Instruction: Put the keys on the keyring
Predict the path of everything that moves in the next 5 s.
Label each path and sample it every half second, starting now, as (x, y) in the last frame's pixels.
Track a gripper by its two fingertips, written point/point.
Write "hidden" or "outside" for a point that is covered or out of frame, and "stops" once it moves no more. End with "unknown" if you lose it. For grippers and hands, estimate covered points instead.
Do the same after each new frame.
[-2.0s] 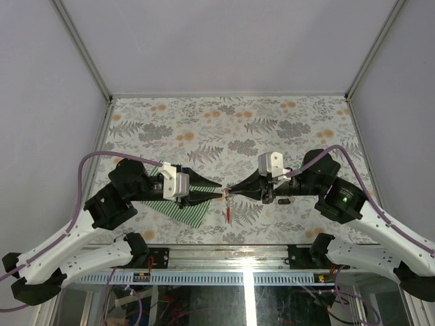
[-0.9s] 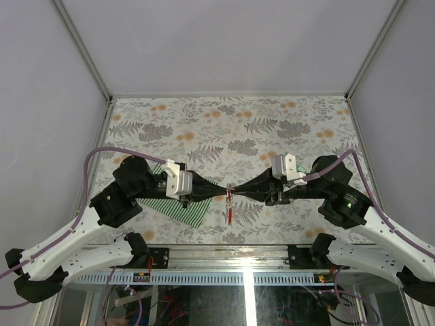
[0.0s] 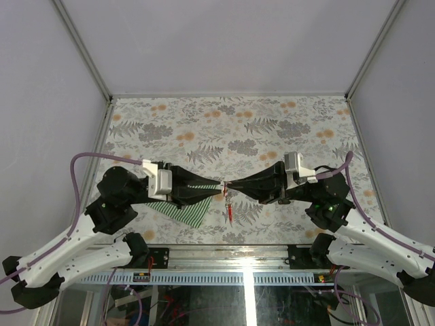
robot's right gripper: (228, 183)/(228, 183) (228, 182)/(228, 182) (228, 181)/(228, 181) (229, 181)/(229, 181) (229, 182)/(229, 182) (235, 187)/(236, 177) (231, 189)/(233, 179) (227, 189)/(228, 180) (225, 189)/(226, 184) (226, 188)/(226, 188) (228, 187)/(228, 187)

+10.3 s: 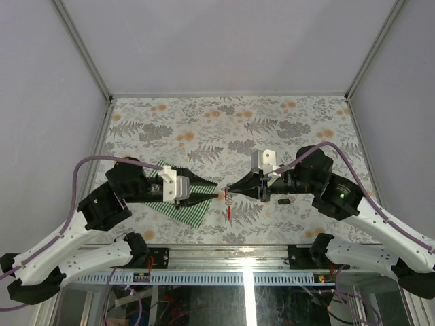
key with red tag: (226, 194) (225, 194) (227, 194) (227, 194) (226, 193) (226, 191) (225, 189) (223, 185) stops
robot's left gripper: (220, 188)/(220, 196) (223, 187)/(223, 195) (225, 187)/(225, 194) (226, 190)/(226, 191) (226, 190)/(226, 191) (225, 190)/(225, 191) (225, 187)/(225, 187) (223, 184)/(223, 184) stops
robot's right gripper: (228, 188)/(228, 188) (228, 187)/(228, 187) (229, 189)/(229, 189) (229, 189)/(229, 189) (230, 189)/(230, 189) (229, 187)/(229, 187) (229, 181)/(229, 181) (227, 178)/(227, 178) stops

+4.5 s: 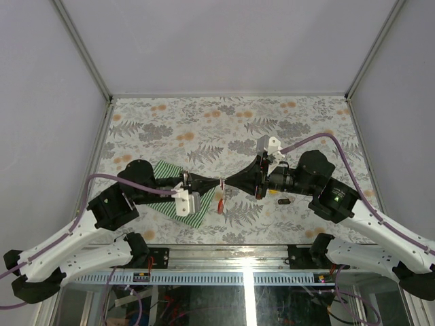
metal keyring holder with red grip: (224, 197) (225, 196) (230, 189) (236, 178) (236, 177) (236, 176) (238, 178) (239, 188) (238, 191) (231, 190) (229, 190)
key with red tag: (222, 185) (223, 184) (229, 179) (238, 171) (239, 170) (240, 171) (244, 178) (250, 191) (248, 195) (238, 193) (232, 194)
robot's left gripper: (221, 182)/(221, 182) (220, 181)/(220, 184) (215, 167)/(219, 177) (221, 163)/(229, 174) (232, 163)/(238, 172) (237, 169)/(240, 174) (238, 172)/(239, 172) (236, 186)/(236, 186) (233, 186)/(233, 186) (228, 187)/(228, 187) (227, 188)/(228, 189)
robot's right gripper: (225, 180)/(225, 180) (225, 180)/(225, 180) (232, 168)/(232, 168) (241, 159)/(241, 159) (242, 158)/(242, 158) (241, 159)/(241, 159) (239, 161)/(239, 161) (234, 166)/(240, 159) (255, 172)/(262, 167) (261, 172)/(270, 167) (259, 177)/(269, 172)

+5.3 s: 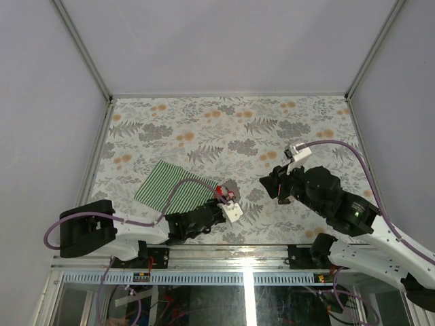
metal keyring holder with red grip: (230, 192) (232, 198) (232, 199) (232, 199) (232, 199) (234, 198) (240, 194) stops
key with red tag: (231, 196) (230, 212) (230, 213) (230, 213) (231, 213) (233, 212) (241, 209) stops
robot's left gripper: (228, 197)/(231, 203) (226, 202)/(234, 213) (212, 182)/(229, 188) (220, 199)/(230, 203) (222, 209)/(233, 211) (222, 212)/(234, 214) (234, 209)/(245, 212) (229, 197)/(243, 203) (247, 191)/(254, 207) (254, 207)/(253, 220) (258, 211)/(256, 220)
robot's right gripper: (260, 178)/(270, 174) (260, 181)/(271, 175) (251, 191)/(266, 187) (255, 212)/(266, 212) (256, 209)/(266, 209) (259, 208)/(270, 209) (260, 206)/(271, 208) (268, 198)/(279, 199) (299, 164)/(312, 162) (309, 172)/(323, 170) (314, 176)/(328, 174)

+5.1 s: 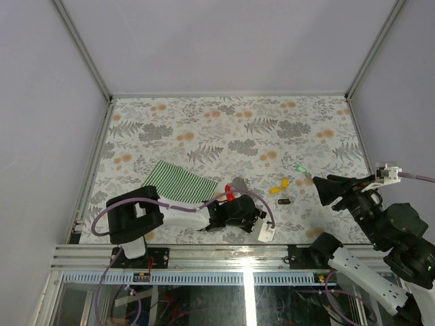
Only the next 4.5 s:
metal keyring holder with red grip: (239, 192) (238, 192) (238, 192) (237, 191) (235, 190) (235, 193) (235, 196) (232, 194) (232, 198) (230, 200)
key with red tag: (242, 207) (242, 207) (242, 207) (241, 207) (240, 206) (239, 210) (238, 212) (235, 206) (231, 207) (237, 211)
robot's left gripper: (258, 212)/(256, 220) (259, 209)/(256, 215) (258, 207)/(256, 213) (255, 209)/(255, 210) (254, 208)/(254, 208) (253, 205)/(253, 205) (249, 200)/(249, 200) (242, 197)/(242, 197) (234, 194)/(234, 194) (232, 199)/(232, 200)
robot's right gripper: (315, 176)/(328, 174) (315, 176)/(328, 174) (315, 176)/(328, 174) (315, 176)/(329, 174) (315, 176)/(329, 174) (311, 177)/(325, 175) (301, 179)/(316, 176) (265, 188)/(275, 180) (243, 200)/(247, 189) (241, 208)/(242, 198)

